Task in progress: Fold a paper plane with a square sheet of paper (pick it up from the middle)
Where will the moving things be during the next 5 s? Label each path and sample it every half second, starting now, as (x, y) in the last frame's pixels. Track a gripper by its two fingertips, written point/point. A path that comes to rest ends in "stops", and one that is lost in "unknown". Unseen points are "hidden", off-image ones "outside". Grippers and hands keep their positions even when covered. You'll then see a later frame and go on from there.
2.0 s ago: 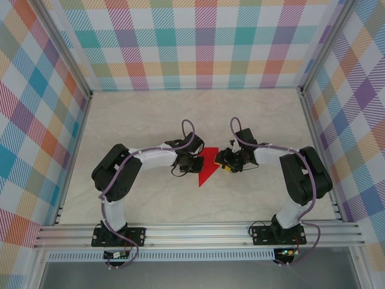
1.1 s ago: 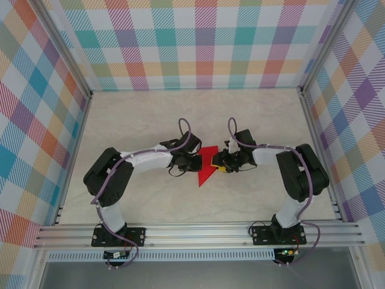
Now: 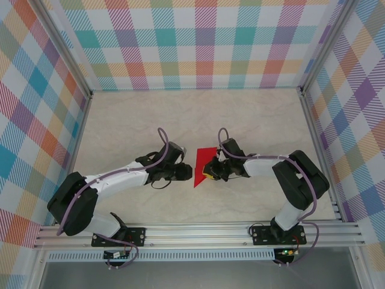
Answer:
robot's left gripper: (184, 173)/(190, 173) (185, 177)/(192, 177) (184, 174)/(191, 174) (189, 179)/(198, 181) (191, 180)/(200, 183) (192, 180)/(197, 181) (192, 182)/(196, 183) (194, 182)/(194, 182) (197, 182)/(197, 182) (196, 182)/(196, 182) (194, 181)/(194, 181)
robot's right gripper: (203, 173)/(205, 174) (203, 169)/(205, 170) (201, 172)/(202, 173) (202, 168)/(206, 171) (203, 168)/(205, 169) (204, 168)/(206, 169) (205, 168)/(206, 169) (205, 168)/(206, 169) (207, 162)/(213, 166) (214, 162)/(217, 164) (205, 168)/(207, 169)

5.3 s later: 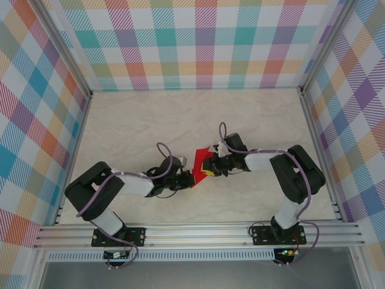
robot's left gripper: (194, 180)/(194, 180) (194, 180)/(194, 180) (194, 180)/(194, 180) (194, 179)/(194, 179) (195, 180)/(195, 180) (194, 174)/(196, 173) stops

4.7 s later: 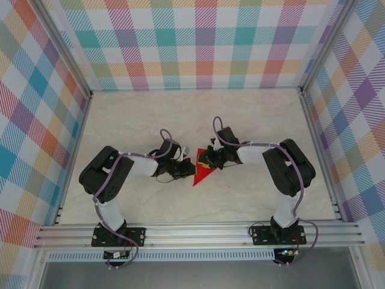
robot's left gripper: (196, 173)/(196, 173) (196, 173)/(196, 173) (194, 177)/(197, 176) (194, 180)/(195, 180) (194, 183)/(194, 183) (193, 184)/(194, 184) (196, 174)/(198, 174) (201, 177)/(201, 177) (199, 180)/(199, 180) (194, 184)/(195, 184) (192, 182)/(194, 182)

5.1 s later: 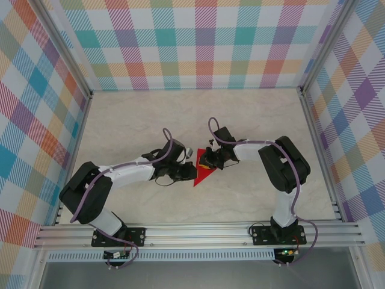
robot's left gripper: (196, 177)/(197, 177) (198, 182)/(199, 181) (195, 185)/(196, 185) (193, 187)/(194, 187) (202, 174)/(203, 173) (200, 177)/(200, 177) stops
robot's right gripper: (200, 165)/(202, 165) (200, 165)/(202, 165) (200, 165)/(202, 166) (200, 165)/(202, 166) (200, 165)/(202, 166) (201, 164)/(203, 165) (203, 155)/(204, 156) (205, 159)/(206, 160) (205, 158)/(207, 159) (208, 154)/(210, 155) (209, 151)/(211, 152)

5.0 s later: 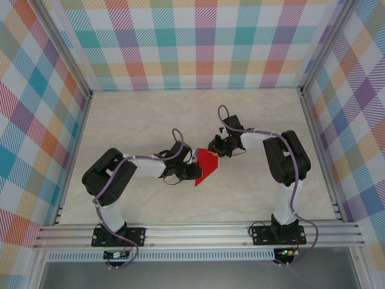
robot's right gripper: (209, 151)/(211, 152) (212, 147)/(214, 148) (218, 141)/(220, 142) (203, 156)/(204, 156) (203, 165)/(204, 165) (210, 155)/(211, 155) (212, 148)/(214, 149) (209, 145)/(211, 146) (213, 146)/(215, 147) (208, 150)/(209, 151) (213, 144)/(215, 146)

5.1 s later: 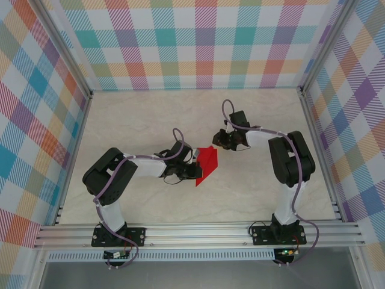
robot's left gripper: (202, 177)/(202, 177) (202, 177)/(202, 177) (202, 176)/(202, 176) (200, 176)/(200, 176) (200, 180)/(200, 180) (196, 186)/(196, 186) (198, 173)/(199, 173) (199, 177)/(199, 177) stops
robot's right gripper: (213, 142)/(216, 144) (204, 152)/(205, 152) (201, 165)/(202, 165) (201, 165)/(201, 165) (201, 165)/(201, 165) (201, 165)/(202, 165) (201, 165)/(202, 165) (201, 165)/(202, 165) (201, 169)/(202, 169) (208, 158)/(209, 159) (215, 148)/(218, 150)

